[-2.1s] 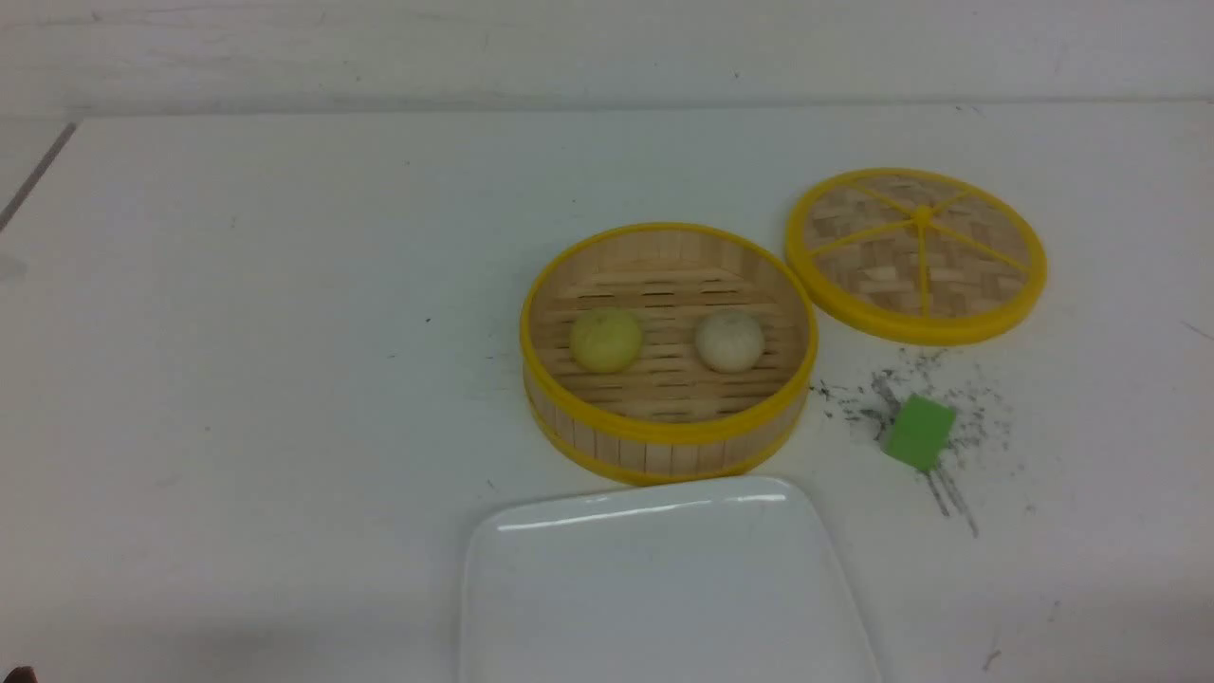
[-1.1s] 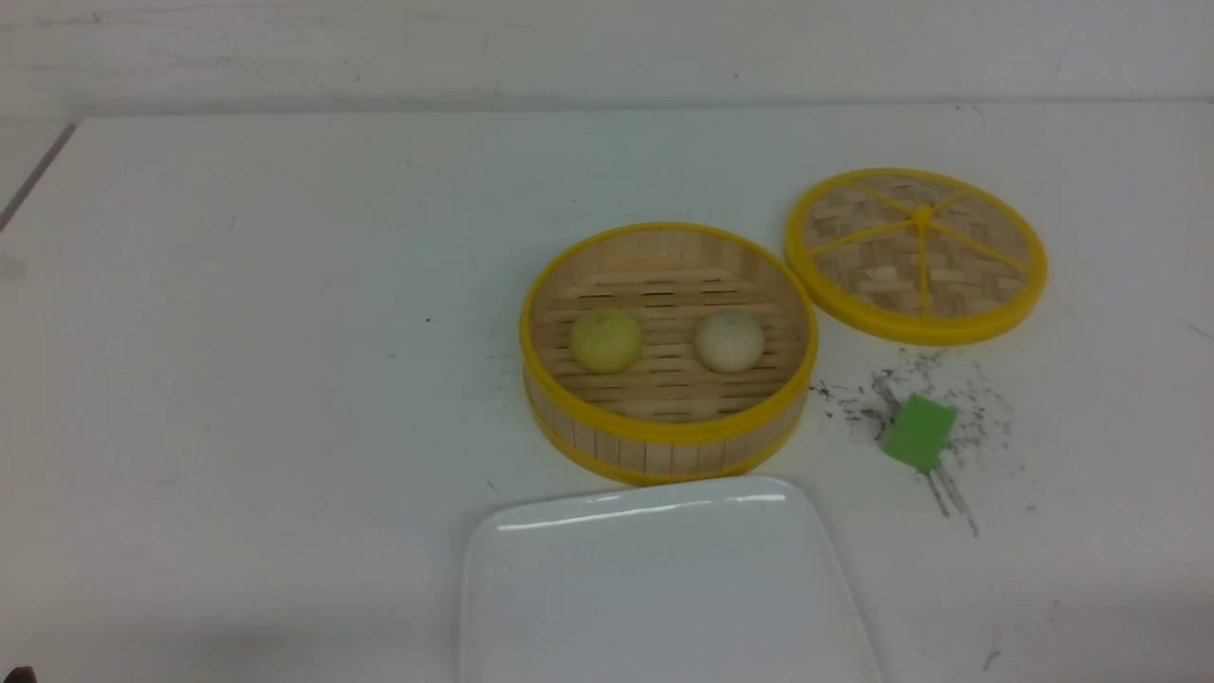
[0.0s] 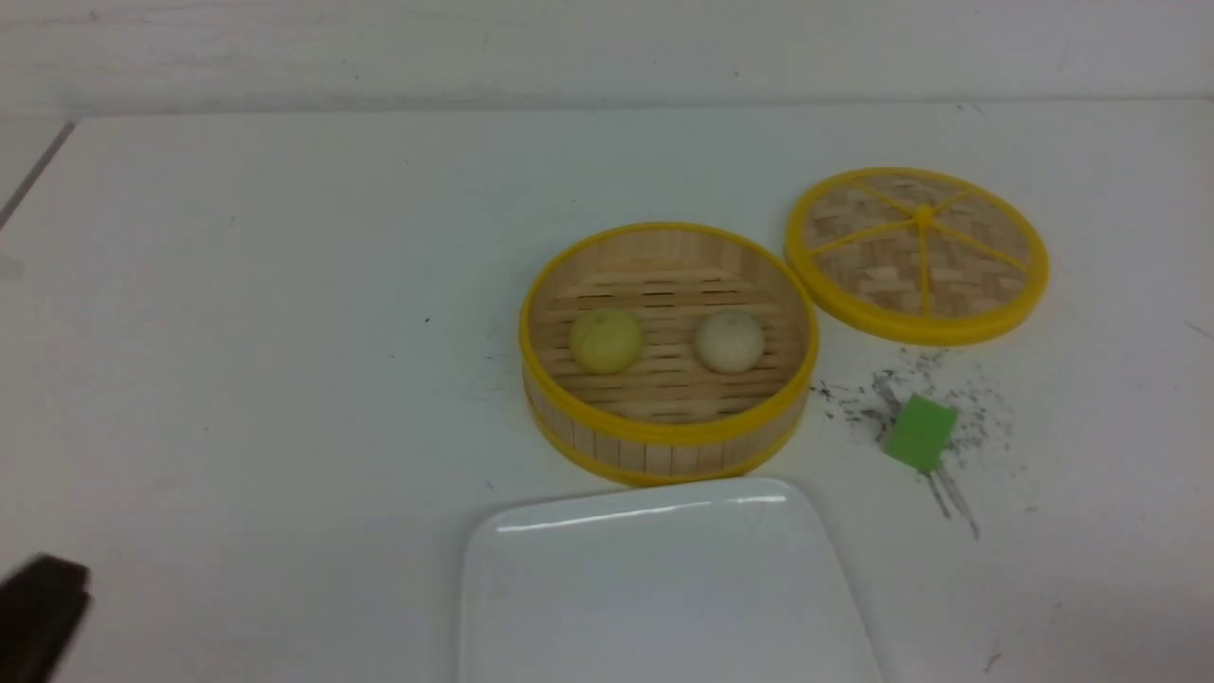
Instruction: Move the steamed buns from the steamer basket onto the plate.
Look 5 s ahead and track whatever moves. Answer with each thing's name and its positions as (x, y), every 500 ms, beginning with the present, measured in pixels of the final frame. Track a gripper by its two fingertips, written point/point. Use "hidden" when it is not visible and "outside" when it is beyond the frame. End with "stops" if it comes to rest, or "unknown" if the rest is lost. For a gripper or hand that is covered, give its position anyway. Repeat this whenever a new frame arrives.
white steamed bun: (730, 340) (730, 340) (730, 340) (730, 340) (741, 322) (766, 500) (777, 659) (780, 677) stops
robot's left gripper: (69, 602)/(65, 579) (183, 569)/(183, 568) (242, 612)/(246, 611) (233, 620)/(241, 617) (219, 617)/(232, 614) (219, 608)/(234, 604) (207, 582)/(239, 574) (230, 533)/(263, 522) (474, 424)/(476, 424) (573, 310)/(631, 308) (601, 358)/(636, 360)
robot's right gripper: outside outside (871, 445)/(886, 446) (710, 312)/(758, 299) (717, 319)/(720, 318) (793, 438)/(797, 437) (725, 655)/(770, 623) (1098, 561)/(1098, 561) outside outside outside

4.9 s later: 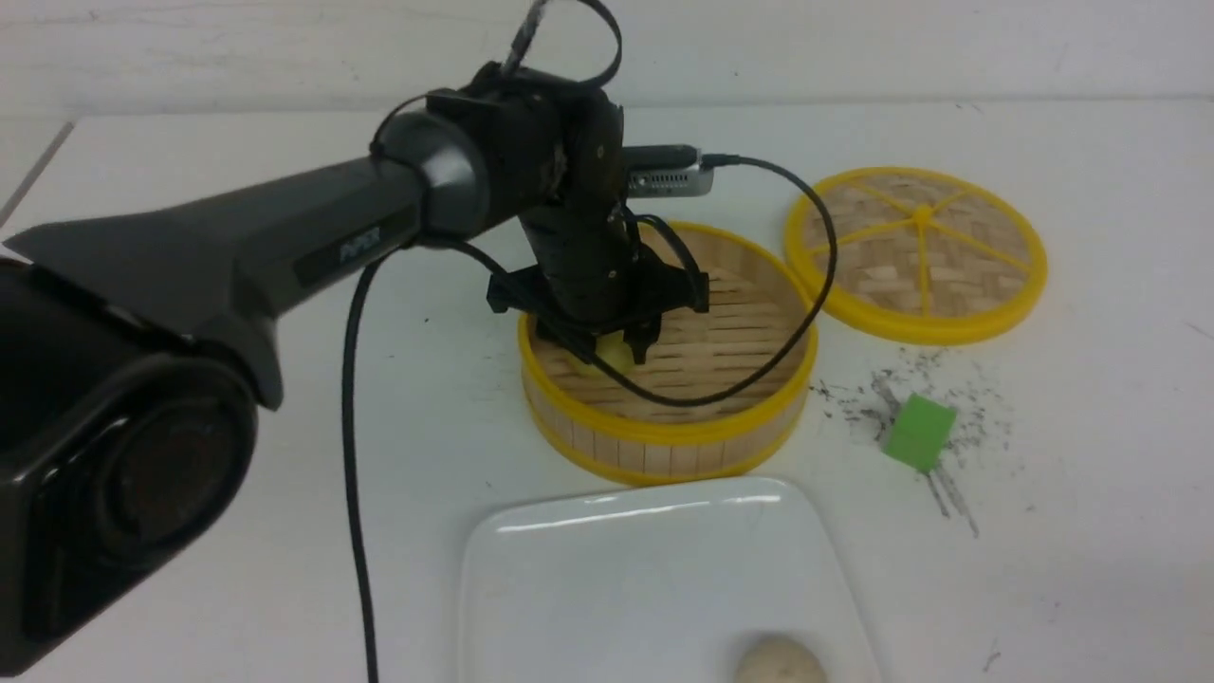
yellow steamed bun: (607, 341) (611, 432) (615, 523) (620, 597) (630, 602) stops
robot's left gripper: (600, 352)/(648, 353) (612, 302)/(615, 302) (555, 310)/(559, 311) (613, 591)/(624, 594) (596, 494)/(665, 523) (650, 393)/(650, 393) (650, 395)/(651, 395) (627, 369)/(629, 370) (624, 365)/(626, 366) (588, 307)/(591, 309) (415, 134)/(419, 136)
robot's right gripper: outside outside outside outside outside (1152, 547)/(1153, 545) (1119, 552)/(1122, 549) (1116, 556)/(1120, 550) (1086, 622)/(1090, 613) (1189, 584)/(1199, 579) outside

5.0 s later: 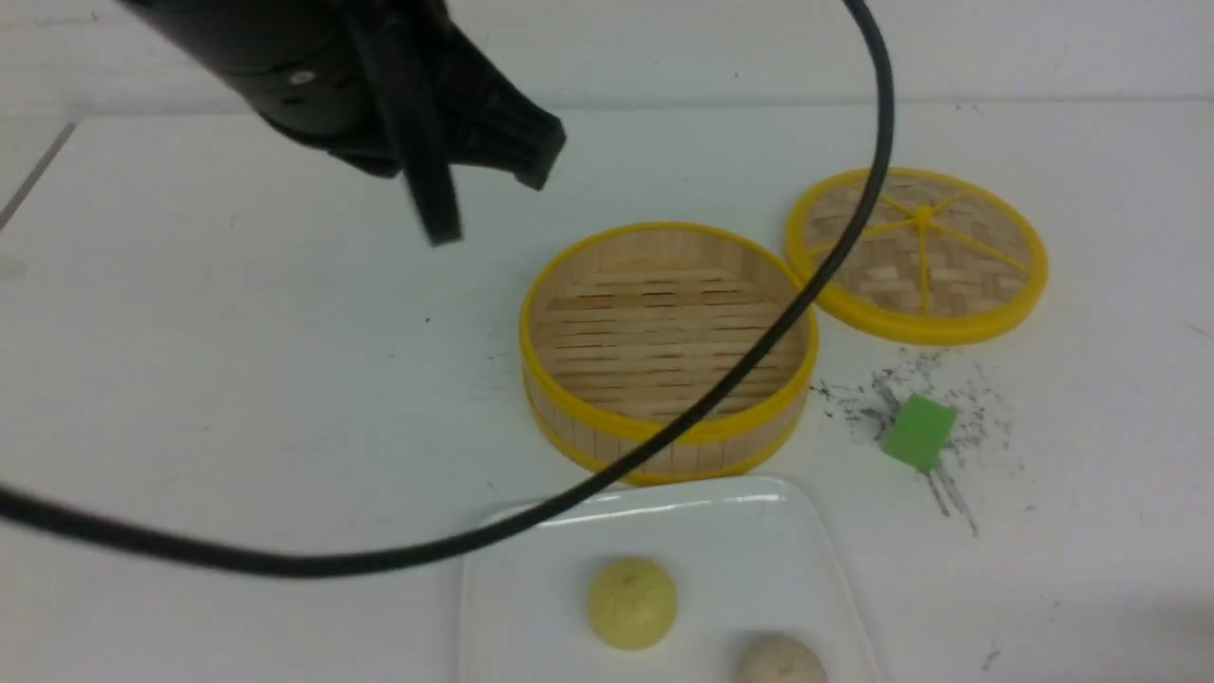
robot's left gripper: (415, 134)/(419, 136) (192, 375)/(197, 376) (76, 618)/(81, 618) outside (189, 648)/(193, 648) (264, 499)/(270, 499) (235, 495)/(243, 496) (104, 654)/(116, 653) outside outside outside

